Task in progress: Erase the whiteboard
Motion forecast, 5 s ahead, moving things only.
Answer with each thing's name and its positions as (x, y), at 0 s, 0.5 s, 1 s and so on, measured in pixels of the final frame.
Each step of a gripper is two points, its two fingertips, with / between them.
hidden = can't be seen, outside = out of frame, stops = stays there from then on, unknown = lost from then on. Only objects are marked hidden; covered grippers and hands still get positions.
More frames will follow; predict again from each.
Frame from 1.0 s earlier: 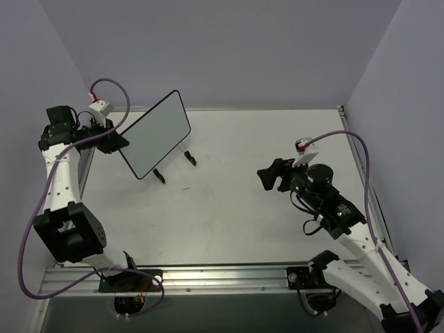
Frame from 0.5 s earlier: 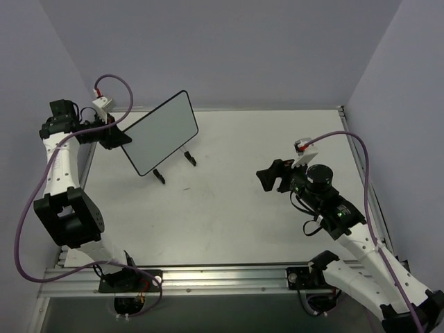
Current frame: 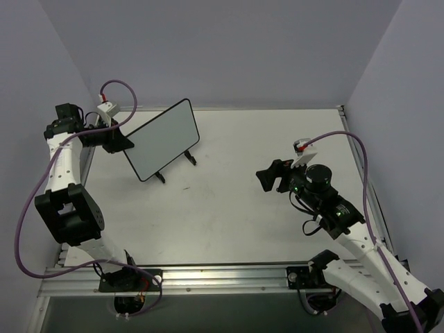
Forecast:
robot's left gripper: (133, 144)/(133, 144) (134, 144)/(134, 145) (135, 145)/(135, 145) (133, 145)/(133, 145) (133, 147)/(133, 147) (133, 147)/(133, 147) (132, 147)/(132, 147) (128, 148)/(128, 148) (134, 152)/(134, 152) (135, 153)/(135, 153) (130, 151)/(132, 154)
robot's right gripper: (258, 172)/(276, 168) (257, 172)/(276, 168) (257, 173)/(275, 168) (256, 173)/(274, 169) (255, 174)/(273, 169) (254, 175)/(272, 170) (253, 175)/(271, 170) (253, 176)/(271, 170) (252, 176)/(270, 171) stops

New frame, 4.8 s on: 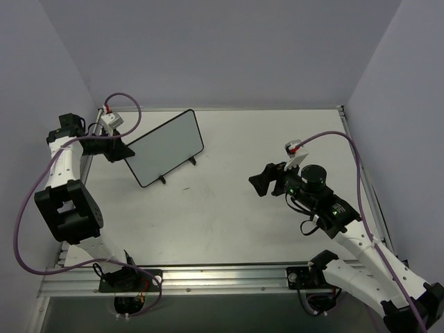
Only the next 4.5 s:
robot's left gripper: (133, 152)/(134, 153) (127, 149)/(131, 152) (126, 149)/(132, 153) (125, 149)/(133, 154) (122, 147)/(136, 156) (111, 136)/(129, 144) (80, 140)/(107, 134) (86, 187)/(115, 179) (76, 194)/(107, 187) (81, 190)/(112, 184)
robot's right gripper: (250, 178)/(268, 172) (250, 178)/(267, 172) (249, 178)/(267, 172) (249, 179)/(266, 172) (248, 179)/(266, 173) (248, 179)/(265, 173) (253, 175)/(277, 170) (285, 150)/(316, 154) (323, 158)/(358, 167) (326, 163)/(361, 172)

